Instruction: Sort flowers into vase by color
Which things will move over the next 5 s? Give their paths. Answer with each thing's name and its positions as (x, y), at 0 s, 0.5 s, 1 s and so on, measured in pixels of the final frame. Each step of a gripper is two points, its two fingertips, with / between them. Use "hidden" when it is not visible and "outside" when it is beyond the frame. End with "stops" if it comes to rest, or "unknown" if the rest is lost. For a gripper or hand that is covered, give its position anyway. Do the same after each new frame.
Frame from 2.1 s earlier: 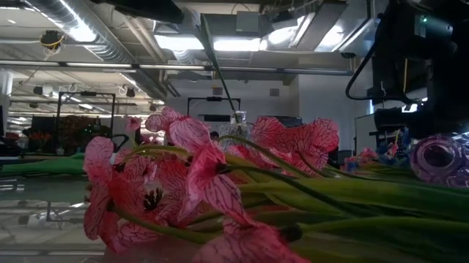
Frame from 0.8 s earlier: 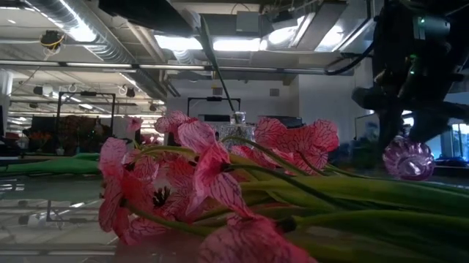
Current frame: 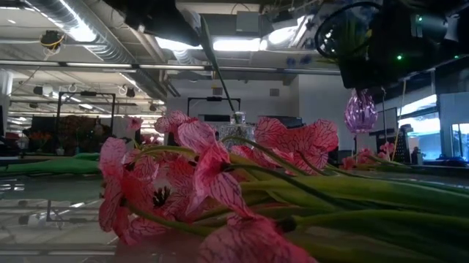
purple glass vase: (361, 107) (356, 123) (352, 139) (355, 115) (363, 84) (402, 73) (405, 113) (407, 126) (403, 128) (403, 129) (398, 127)
bunch of blue flowers: (347, 47) (340, 60) (333, 72) (333, 38) (322, 9) (363, 6) (352, 22) (355, 29) (353, 33) (363, 31) (375, 30)
robot's left gripper: (199, 44)/(201, 44) (235, 23)/(237, 19) (270, 21)/(272, 16) (296, 31)/(299, 24) (291, 66)/(294, 62) (302, 67)/(308, 57) (324, 103)/(339, 89) (359, 119)/(382, 109) (391, 117)/(417, 108) (392, 128)/(414, 125) (397, 127)/(421, 126)
robot's right gripper: (341, 83)/(353, 82) (334, 109)/(346, 107) (330, 108)/(342, 106) (329, 80)/(340, 80) (326, 43)/(335, 43) (356, 32)/(362, 37) (355, 66)/(359, 68) (358, 73)/(363, 76) (343, 85)/(349, 87) (338, 77)/(343, 84) (378, 71)/(363, 88)

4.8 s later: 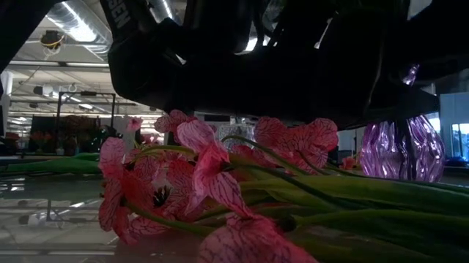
purple glass vase: (402, 128) (392, 126) (381, 124) (376, 125) (398, 134) (419, 143) (422, 147) (422, 149) (422, 150) (423, 149) (414, 148)
bunch of blue flowers: (374, 29) (376, 31) (379, 32) (381, 36) (381, 51) (381, 66) (379, 70) (376, 70) (372, 72) (367, 74) (363, 72)
robot's left gripper: (396, 128)/(420, 126) (397, 127)/(421, 126) (393, 111)/(419, 109) (381, 103)/(406, 97) (293, 74)/(310, 78) (230, 9)/outside (171, 25)/(174, 11) (161, 42)/(163, 30) (163, 66)/(167, 56) (163, 66)/(165, 56) (157, 73)/(160, 63)
robot's right gripper: (360, 71)/(353, 86) (372, 80)/(360, 93) (362, 84)/(355, 95) (365, 73)/(358, 86) (366, 86)/(367, 93) (395, 114)/(404, 117) (397, 123)/(405, 126) (403, 127)/(411, 130) (405, 128)/(412, 131) (405, 127)/(408, 129) (398, 128)/(401, 129)

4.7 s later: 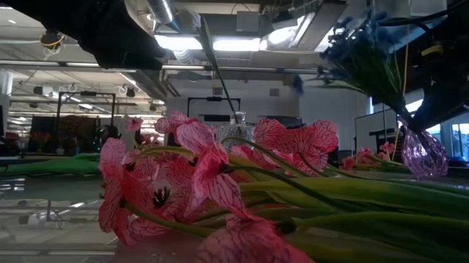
purple glass vase: (423, 148) (409, 147) (395, 146) (381, 145) (385, 146) (390, 146) stops
bunch of blue flowers: (365, 75) (362, 71) (360, 66) stops
robot's left gripper: (161, 66)/(163, 55) (156, 75)/(158, 67) (157, 77)/(159, 70) (160, 81)/(165, 75) (161, 83)/(165, 77) (153, 89)/(157, 84) (149, 94)/(153, 89) (144, 102)/(142, 98) (138, 108)/(147, 90) (40, 78)/(53, 56) (19, 124)/(25, 112)
robot's right gripper: (405, 128)/(409, 130) (395, 124)/(398, 125) (377, 127)/(381, 127) (376, 132)/(382, 133) (376, 135)/(384, 137) (380, 132)/(393, 135) (381, 125)/(394, 127) (443, 98)/(443, 104) outside outside outside

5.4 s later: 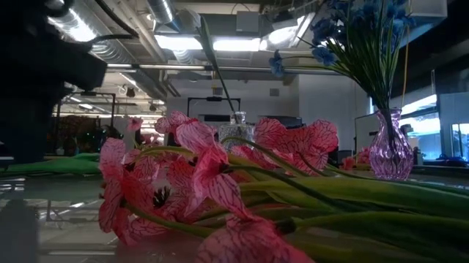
white tulip: (59, 167) (72, 103) (85, 39) (153, 19) (234, 9) (248, 19) (245, 31) (246, 47) (248, 62) (250, 69) (251, 73)
robot's left gripper: (26, 158)/(38, 159) (33, 175)/(40, 177) (104, 62)/(104, 61) outside outside outside outside (253, 18)/(255, 17) (257, 42)/(263, 38) (239, 46)/(248, 37) outside

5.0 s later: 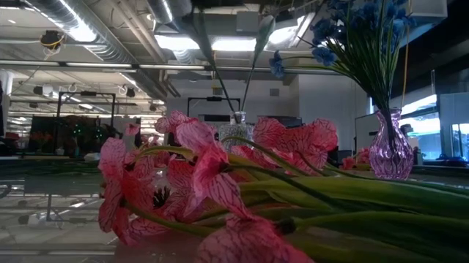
white tulip: (77, 160) (77, 160) (77, 160) (77, 160) (77, 160) (77, 160) (99, 105) (136, 15) hidden hidden (219, 3)
robot's left gripper: outside (184, 4)/outside (140, 83)/(149, 81) (122, 134)/(130, 133) (107, 159)/(115, 159) (99, 168)/(105, 168) (132, 125)/(133, 125) (149, 8)/(149, 8) outside outside outside

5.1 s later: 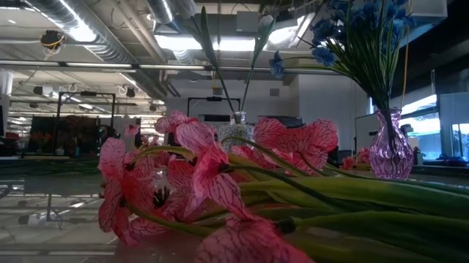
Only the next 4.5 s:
white tulip: (251, 73) (251, 73) (250, 75) (242, 81) stops
white tulip: (219, 3) (243, 26) (244, 29) (243, 38) (239, 51) (234, 67) (240, 74) (251, 75) (256, 74) (256, 74)
robot's left gripper: outside outside outside outside outside (243, 32)/(243, 32) (240, 49)/(246, 44) (234, 35)/(242, 28) outside outside

